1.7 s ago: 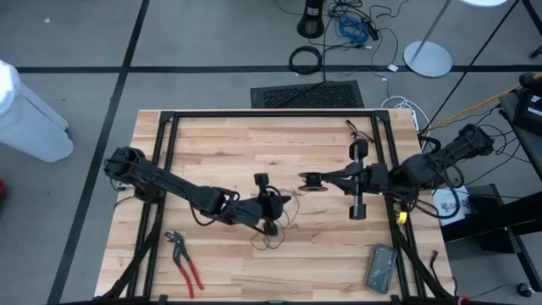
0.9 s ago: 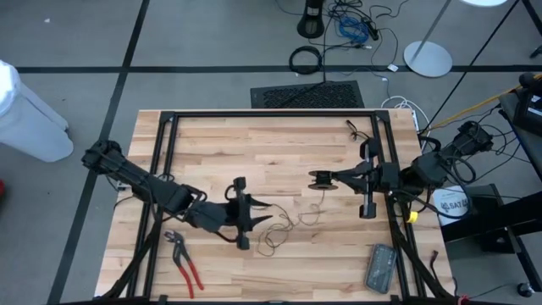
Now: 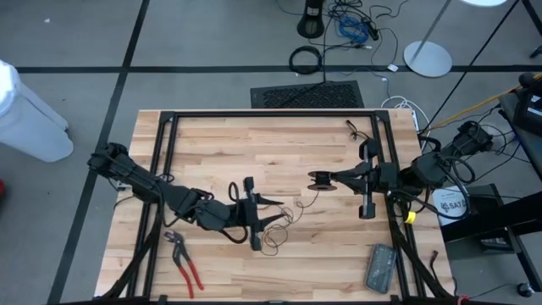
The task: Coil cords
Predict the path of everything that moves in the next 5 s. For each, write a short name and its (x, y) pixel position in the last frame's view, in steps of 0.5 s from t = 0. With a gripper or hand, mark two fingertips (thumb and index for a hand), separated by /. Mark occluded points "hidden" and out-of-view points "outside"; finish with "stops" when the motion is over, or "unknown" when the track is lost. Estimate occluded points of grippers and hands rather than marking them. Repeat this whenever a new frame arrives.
black spool: (322, 180) (322, 180) (322, 180) (321, 180) (321, 180) (321, 180) (321, 181) (316, 184) (300, 183) (292, 172) (296, 169)
hand on the left: outside outside (447, 46)/(450, 51) (349, 29)/(352, 35) (249, 27)/(255, 32) (173, 44)/(183, 49) outside outside outside outside outside
robot's left gripper: (285, 203)/(286, 214) (298, 204)/(299, 214) (301, 199)/(304, 218) (309, 200)/(312, 220) (309, 200)/(311, 209) (309, 199)/(310, 202) (294, 196)/(294, 196) (270, 205)/(270, 205) (268, 220)/(268, 220) (270, 243)/(270, 243) (297, 239)/(297, 239)
robot's right gripper: (331, 176)/(331, 176) (331, 176)/(331, 176) (331, 176)/(331, 176) (331, 176)/(331, 176) (331, 176)/(331, 176) (331, 176)/(331, 176) (330, 177)/(330, 177) (324, 179)/(324, 179) (310, 177)/(310, 177) (303, 169)/(303, 169) (308, 167)/(308, 167)

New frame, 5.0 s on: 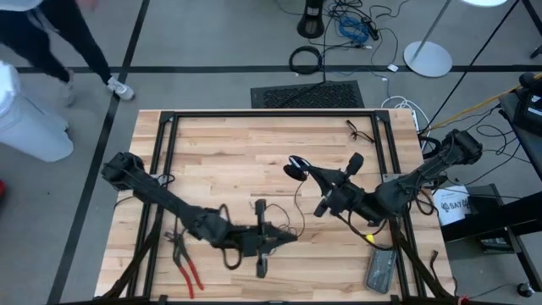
black spool: (296, 169) (305, 178) (314, 188) (319, 194) (324, 185) (319, 181) (311, 186) (306, 188) (305, 189) (304, 190) (298, 189)
thin dark cord: (281, 224) (283, 224) (286, 224) (286, 222) (282, 219) (290, 228) (291, 229) (291, 230) (291, 230) (289, 231) (284, 233)
hand on the right: (95, 5)/(91, 11) (153, 22)/(149, 29) (212, 40)/(207, 46) (270, 39)/(264, 46) (375, 47)/(368, 53) (483, 44)/(473, 52) outside outside outside outside outside
robot's left gripper: (297, 239)/(297, 239) (305, 220)/(305, 220) (295, 199)/(295, 199) (273, 184)/(274, 185) (256, 184)/(259, 192) (263, 190)/(266, 202) (290, 198)/(294, 210) (293, 191)/(298, 201) (294, 194)/(295, 195) (277, 191)/(277, 191) (247, 188)/(247, 188)
robot's right gripper: (308, 167)/(308, 167) (316, 172)/(316, 172) (328, 187)/(328, 187) (333, 191)/(333, 191) (336, 182)/(336, 182) (331, 178)/(331, 178) (319, 184)/(319, 184) (318, 185)/(318, 185) (317, 186)/(317, 186) (317, 186)/(317, 186) (314, 193)/(314, 193)

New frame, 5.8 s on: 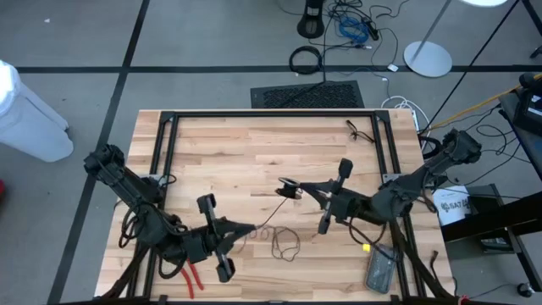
black spool: (289, 189) (283, 182) (282, 180) (286, 184) (294, 189) (299, 191) (301, 191) (302, 191) (302, 191) (300, 192) (295, 187)
robot's left gripper: (255, 228)/(255, 228) (275, 232)/(275, 232) (295, 220)/(295, 220) (302, 212)/(302, 212) (297, 193)/(297, 194) (279, 193)/(281, 204) (282, 196)/(284, 207) (296, 200)/(299, 210) (295, 199)/(296, 202) (279, 193)/(279, 193) (253, 190)/(253, 190)
robot's right gripper: (300, 184)/(300, 184) (293, 178)/(293, 178) (292, 177)/(292, 177) (293, 177)/(293, 177) (304, 185)/(304, 185) (314, 187)/(314, 187) (314, 187)/(314, 187) (314, 187)/(314, 187) (314, 187)/(314, 187) (314, 187)/(314, 187) (304, 185)/(304, 185)

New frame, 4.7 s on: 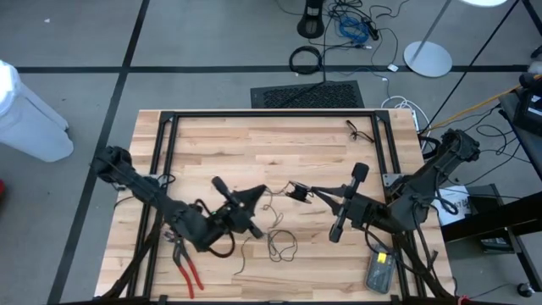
black spool: (299, 192) (292, 184) (291, 175) (294, 178) (296, 182) (302, 195) (307, 202) (308, 205) (302, 194) (299, 190) (299, 190)
hand on the left: outside outside outside outside (325, 33)/(332, 41) (255, 45)/(263, 50) (153, 50)/(163, 54) (10, 40)/(18, 43) outside outside outside
robot's left gripper: (265, 186)/(265, 186) (249, 194)/(249, 194) (267, 234)/(267, 235) (294, 251)/(294, 251) (302, 233)/(302, 233) (298, 214)/(298, 214) (286, 197)/(286, 197) (267, 191)/(267, 192) (269, 195)/(270, 205) (287, 200)/(289, 211) (290, 203)/(291, 213)
robot's right gripper: (311, 188)/(311, 188) (303, 179)/(303, 179) (302, 169)/(302, 169) (304, 168)/(304, 168) (307, 178)/(307, 178) (314, 190)/(314, 190) (319, 198)/(319, 198) (320, 199)/(320, 199) (313, 186)/(313, 186) stops

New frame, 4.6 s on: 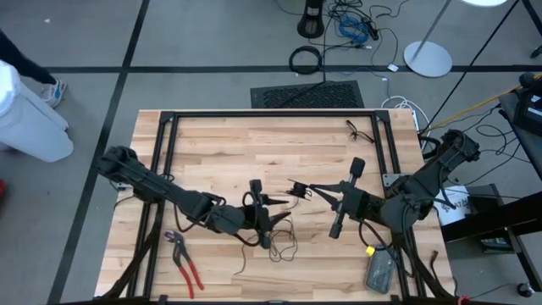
black spool: (299, 190) (299, 190) (299, 190) (299, 190) (299, 190) (289, 190) (273, 182) (268, 175) (277, 184) (289, 196) (302, 208)
hand on the right: outside outside outside outside outside outside outside (107, 10)/(102, 15) (190, 12)/(184, 18) (287, 18)/(280, 24) (387, 30)/(377, 35)
robot's left gripper: (289, 202)/(291, 212) (290, 203)/(291, 213) (291, 204)/(292, 215) (289, 203)/(291, 212) (276, 191)/(276, 192) (247, 190)/(247, 190) (250, 210)/(250, 210) (275, 233)/(275, 233) (293, 227)/(293, 227) (290, 214)/(290, 214) (279, 197)/(279, 197)
robot's right gripper: (310, 185)/(310, 185) (310, 186)/(310, 186) (310, 186)/(310, 186) (310, 186)/(310, 186) (310, 186)/(310, 186) (301, 185)/(301, 185) (282, 177)/(282, 177) (279, 170)/(279, 170) (283, 175)/(283, 175) (299, 189)/(299, 189) (315, 200)/(315, 200)

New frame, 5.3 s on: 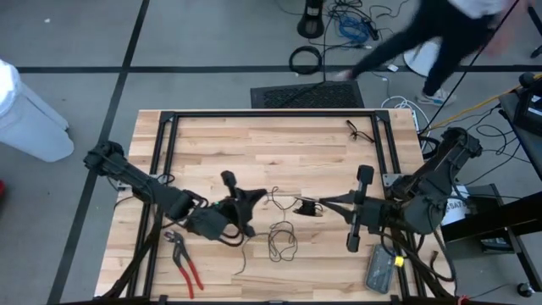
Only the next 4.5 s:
black spool: (308, 207) (305, 196) (298, 189) (292, 179) (288, 168) (288, 156) (291, 158) (300, 176) (316, 200) (318, 202)
robot's left gripper: (266, 190)/(266, 190) (248, 186)/(248, 186) (244, 184)/(244, 184) (241, 198)/(241, 198) (247, 227)/(247, 227) (255, 255)/(255, 255) (275, 254)/(275, 254) (281, 234)/(281, 234) (274, 216)/(274, 217) (257, 209)/(258, 214)
robot's right gripper: (319, 200)/(319, 200) (315, 190)/(315, 190) (307, 184)/(307, 184) (301, 173)/(301, 173) (296, 166)/(296, 166) (298, 150)/(298, 150) (299, 153)/(299, 153) (312, 173)/(312, 173) (327, 195)/(327, 195) (329, 197)/(329, 197)

